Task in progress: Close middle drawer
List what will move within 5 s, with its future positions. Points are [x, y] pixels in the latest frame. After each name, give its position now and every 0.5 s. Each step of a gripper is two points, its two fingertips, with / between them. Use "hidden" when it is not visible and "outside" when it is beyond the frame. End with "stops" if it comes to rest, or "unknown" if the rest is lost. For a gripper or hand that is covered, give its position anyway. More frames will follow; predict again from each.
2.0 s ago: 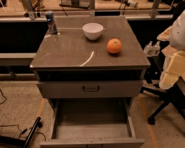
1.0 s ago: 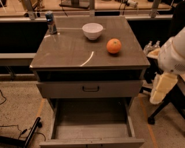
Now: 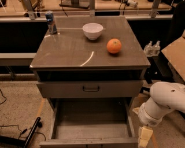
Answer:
grey drawer with black handle: [92, 125] [92, 125] [92, 125] [92, 125] [92, 125] [92, 125] [92, 125] [92, 125] [92, 125] [92, 123] [92, 120]
robot gripper: [133, 110]/[141, 147] [131, 114]/[140, 147] [125, 122]/[137, 147] [124, 132]/[133, 147] [126, 142]/[129, 147] [126, 145]/[128, 146] [124, 146]/[126, 147] [121, 147]/[123, 147] [120, 147]/[122, 147] [119, 145]/[121, 146] [119, 140]/[121, 142]

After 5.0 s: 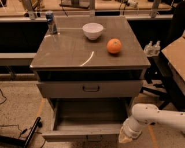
grey drawer with black handle: [92, 120] [92, 119] [92, 117] [92, 115] [92, 115] [92, 115] [92, 115] [92, 114] [92, 112] [91, 110] [91, 108]
robot gripper: [119, 140]/[121, 142] [119, 139]/[121, 140] [120, 137]/[121, 138] [120, 133]/[121, 135] [120, 132]/[121, 134] [118, 134]/[120, 136] [117, 137]/[118, 139] [115, 133]/[116, 135] [114, 128]/[116, 130] [114, 122]/[116, 125] [114, 117]/[116, 119]

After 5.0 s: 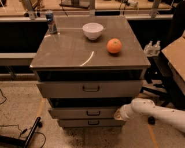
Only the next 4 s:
robot gripper: [114, 117]/[116, 119] [113, 115]/[115, 117] [112, 113]/[114, 115] [112, 113]/[113, 115] [112, 113]/[113, 115] [113, 114]/[114, 116] [115, 116]/[116, 118] [118, 116]/[119, 119] [121, 115]/[123, 118]

